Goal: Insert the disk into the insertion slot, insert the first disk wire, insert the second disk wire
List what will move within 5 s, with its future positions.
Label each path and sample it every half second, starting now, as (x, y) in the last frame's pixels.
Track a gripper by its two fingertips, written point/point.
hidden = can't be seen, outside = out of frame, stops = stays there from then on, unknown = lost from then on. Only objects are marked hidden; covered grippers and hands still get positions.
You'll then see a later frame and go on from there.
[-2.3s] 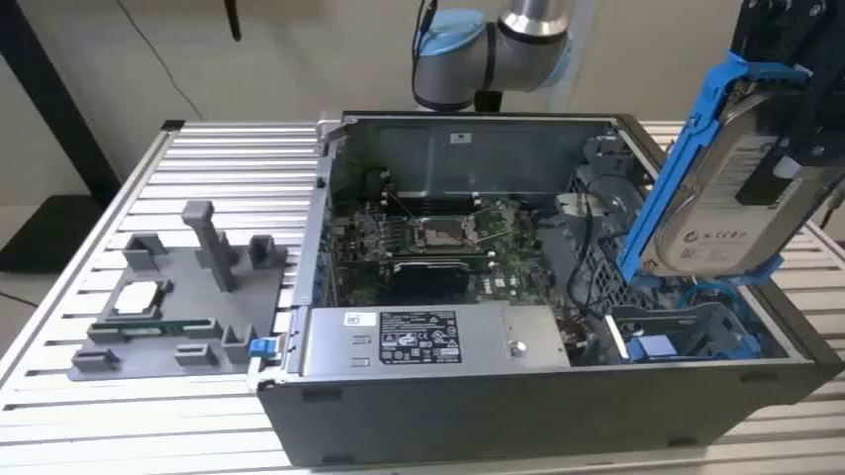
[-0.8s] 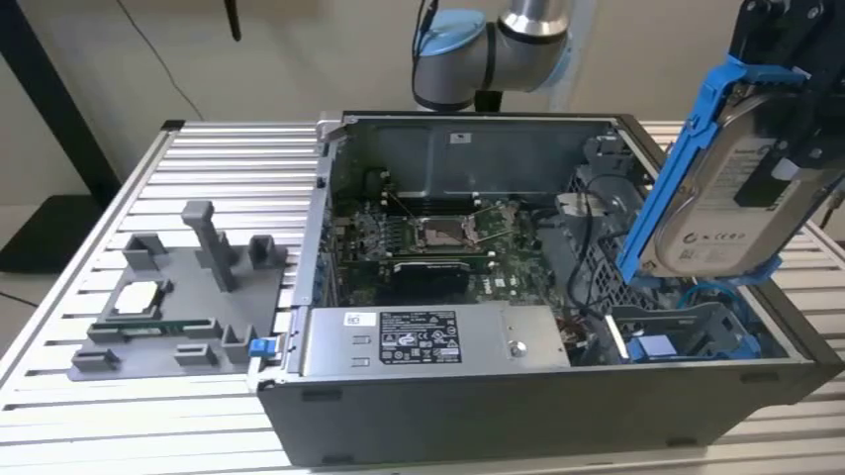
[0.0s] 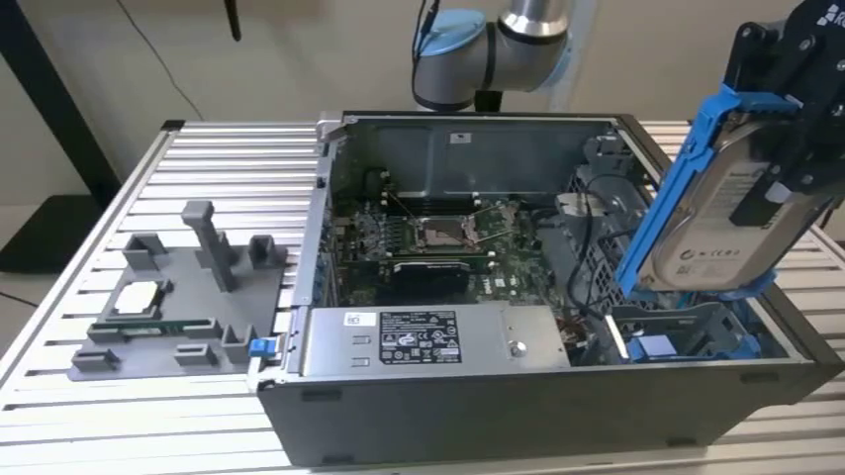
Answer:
hard disk in blue caddy: (726, 199) (727, 202) (732, 204) (728, 214) (722, 226) (718, 235) (720, 240) (717, 247) (710, 257) (704, 267) (697, 275)
gripper: (735, 206)/(735, 206) (734, 210)/(734, 210) (740, 209)/(740, 209) (737, 219)/(737, 219) (732, 229)/(732, 229) (730, 236)/(730, 236) (734, 238)/(734, 238) (732, 247)/(732, 247) (726, 255)/(726, 255) (720, 263)/(720, 263) (713, 271)/(713, 271)

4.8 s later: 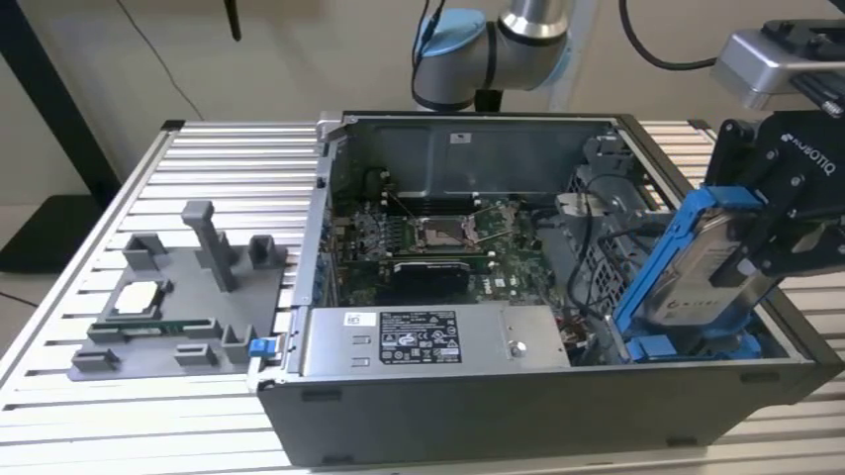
hard disk in blue caddy: (700, 272) (694, 279) (685, 295) (671, 322) (656, 349) (652, 359) stops
gripper: (716, 268)/(716, 268) (710, 275)/(710, 275) (705, 282)/(705, 282) (701, 287)/(701, 287) (685, 238)/(739, 324) (690, 230)/(746, 316) (697, 216)/(757, 303) (689, 211)/(747, 297) (675, 203)/(729, 285) (668, 194)/(719, 274) (664, 184)/(709, 265)

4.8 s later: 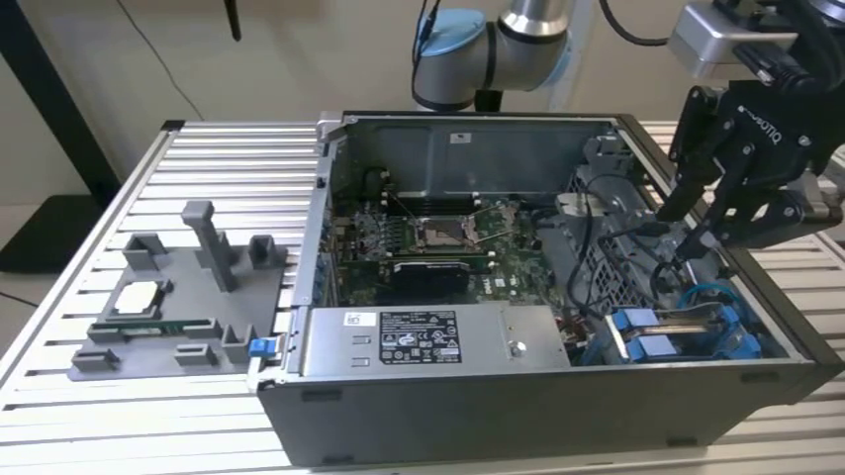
gripper: (665, 188)/(712, 269) (666, 185)/(710, 265) (666, 186)/(708, 266) (659, 185)/(698, 265) (654, 181)/(691, 261) (650, 183)/(685, 262) stops

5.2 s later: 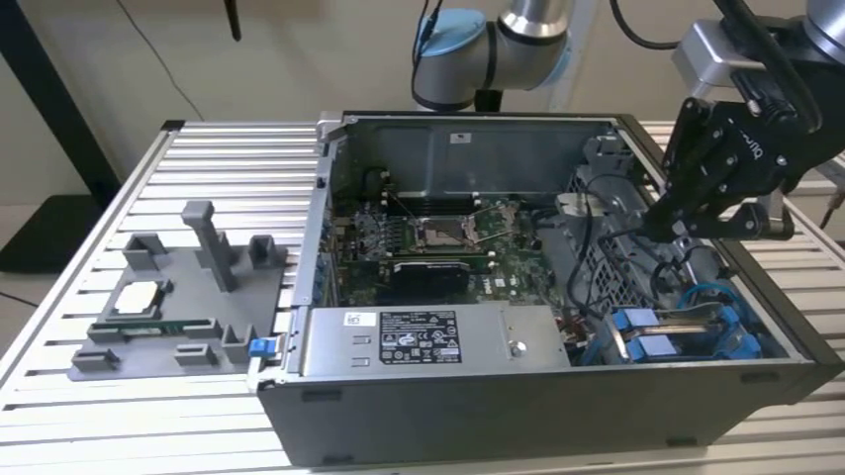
black disk wire with connector: (626, 234) (626, 234) (626, 234) (626, 234) (626, 234) (629, 236) (632, 239) (635, 241) (639, 244) (646, 246) (650, 249)
gripper: (652, 182)/(683, 263) (650, 181)/(680, 262) (650, 181)/(679, 262) (654, 228)/(654, 228) (654, 228)/(654, 228) (654, 228)/(654, 228) (659, 238)/(659, 238) (665, 246)/(665, 246) (675, 249)/(675, 249) (683, 256)/(683, 256) (691, 265)/(691, 265)

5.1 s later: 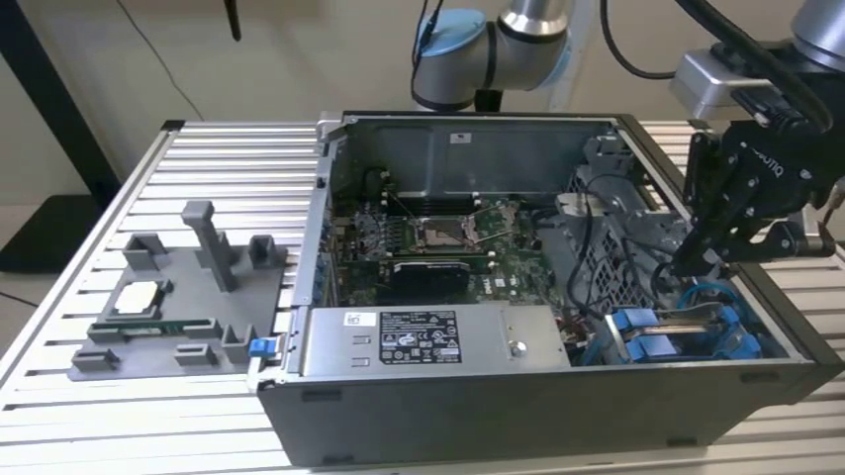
black disk wire with connector: (651, 249) (657, 251) (663, 252) (666, 254) (669, 255) (673, 258) stops
gripper: (692, 266)/(692, 266) (698, 272)/(698, 272) (703, 275)/(703, 275) (705, 279)/(705, 279) (706, 284)/(706, 284) (710, 290)/(710, 290) (716, 300)/(716, 300) (718, 302)/(718, 302) (708, 295)/(708, 295) (711, 303)/(711, 303) (711, 303)/(711, 303)

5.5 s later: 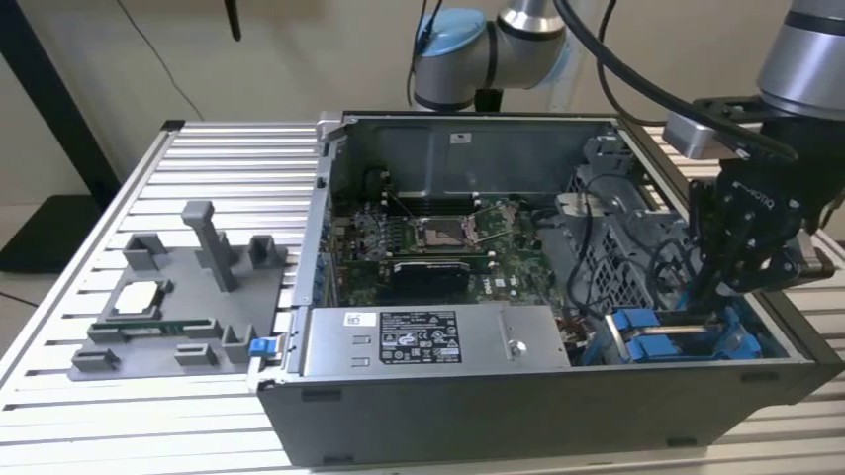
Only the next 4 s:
gripper: (707, 302)/(707, 302) (706, 304)/(706, 304) (703, 301)/(703, 301) (702, 304)/(702, 304) (696, 294)/(714, 315) (689, 257)/(748, 322) (698, 242)/(763, 307) (704, 233)/(771, 298) (704, 233)/(771, 297)

